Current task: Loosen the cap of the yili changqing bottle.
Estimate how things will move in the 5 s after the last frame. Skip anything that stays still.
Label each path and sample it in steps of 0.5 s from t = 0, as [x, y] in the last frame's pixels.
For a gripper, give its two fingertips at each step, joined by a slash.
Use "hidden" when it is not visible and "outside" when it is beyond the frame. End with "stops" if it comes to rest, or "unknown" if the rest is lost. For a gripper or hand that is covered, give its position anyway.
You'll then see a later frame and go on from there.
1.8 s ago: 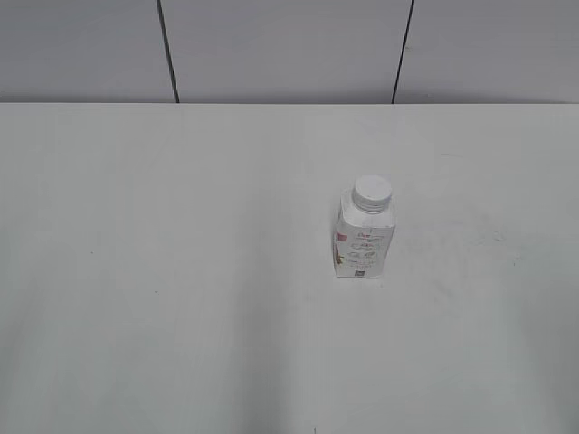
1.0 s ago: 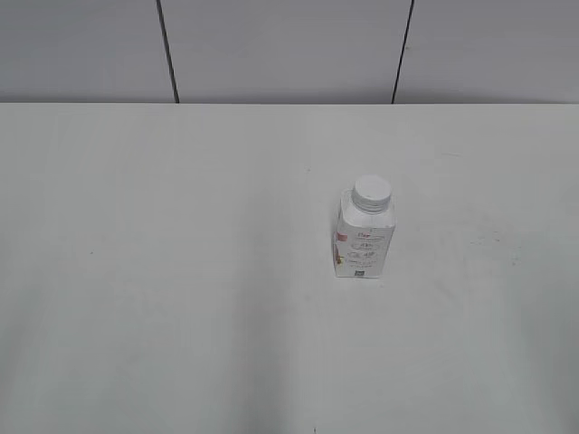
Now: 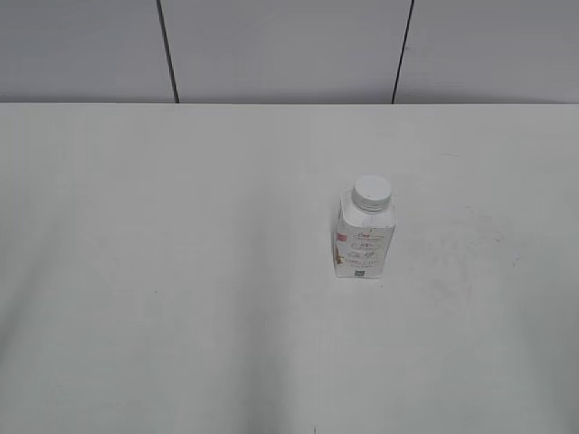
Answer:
white yogurt bottle: [365, 234] [365, 234] [365, 234] [365, 234] [365, 234] [365, 234] [365, 234] [365, 235] [366, 238] [315, 212] [274, 208]
white bottle cap: [372, 191] [372, 191] [372, 191] [372, 191] [372, 191] [372, 191] [372, 191] [372, 191] [373, 194] [317, 166] [275, 163]
robot's left gripper: outside outside [160, 154]/[191, 189] [238, 185]/[252, 228] [296, 213]/[304, 255] [323, 218]/[332, 257] [362, 229]/[371, 268] [378, 236]/[387, 273] [380, 239]/[387, 264] [338, 213]/[344, 235] [285, 209]/[290, 230]

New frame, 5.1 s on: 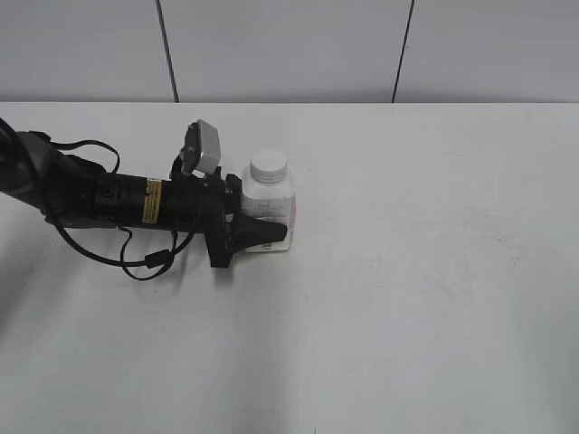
white yogurt bottle: [269, 209] [269, 215] [270, 217] stops
white bottle cap: [269, 164] [268, 170] [268, 173] [269, 176] stops
robot's left gripper: [284, 211]/[288, 232] [286, 219]/[290, 239] [287, 220]/[291, 241] [288, 221]/[291, 243] stops
robot's right gripper: outside outside outside outside outside outside [488, 122]/[541, 141] [320, 101]/[371, 116] [269, 131]/[322, 142] [238, 149]/[291, 160] [241, 166]/[292, 174]

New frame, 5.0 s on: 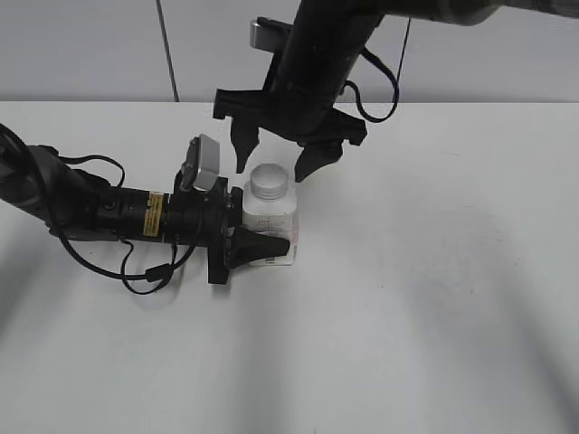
white bottle cap: [269, 178] [269, 178] [269, 178] [269, 178] [269, 178] [269, 178] [269, 179] [269, 179] [270, 180] [271, 175] [275, 158]
robot's right gripper: [241, 166]/[292, 174] [242, 171]/[289, 177] [244, 173]/[291, 179] [249, 175]/[288, 180] [246, 177]/[288, 182] [248, 178]/[283, 181] [249, 184]/[280, 177] [260, 194]/[273, 171] [270, 198]/[265, 170] [270, 196]/[263, 169] [270, 174]/[267, 146]

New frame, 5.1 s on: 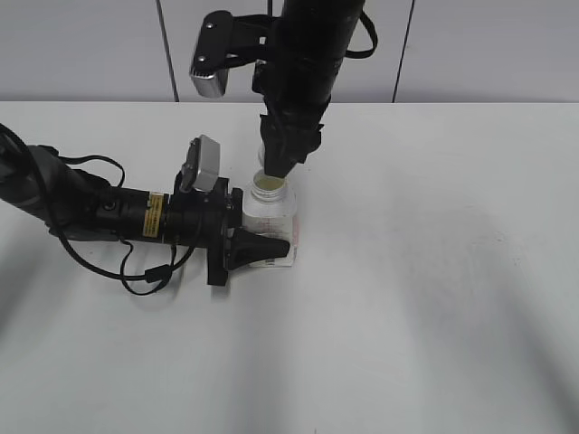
white bottle cap: [276, 156] [364, 114] [489, 165] [529, 210] [526, 217] [524, 223] stops
robot's left gripper: [288, 226]/[291, 248] [288, 226]/[290, 248] [288, 226]/[290, 248] [288, 224]/[291, 246] [288, 224]/[291, 246] [288, 223]/[291, 245] [289, 216]/[292, 247] [290, 195]/[294, 230] [292, 126]/[296, 163] [226, 29]/[253, 58] [72, 67]/[122, 76]
robot's right gripper: [275, 170]/[274, 143] [345, 122]/[367, 106] [472, 171]/[499, 168] [507, 207]/[535, 209] [508, 216]/[536, 217] [502, 217]/[542, 219] [504, 197]/[545, 199] [505, 199]/[545, 201] [506, 203]/[547, 206] [521, 154]/[564, 158] [553, 119]/outside

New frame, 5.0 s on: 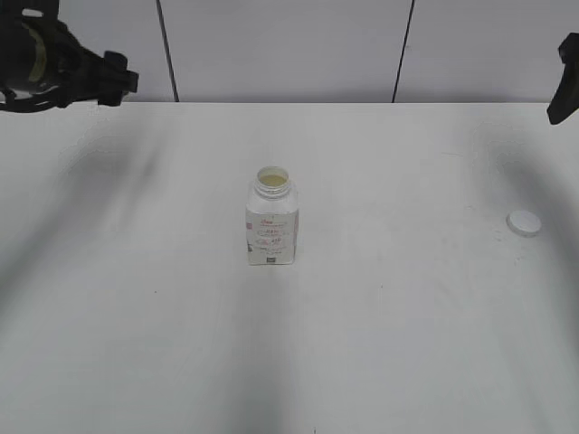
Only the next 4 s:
robot's left gripper: [72, 67]/[122, 76] [53, 126]/[106, 129] [1, 164]/[63, 167] outside outside stops
robot's right gripper: [553, 119]/outside outside outside outside outside stops

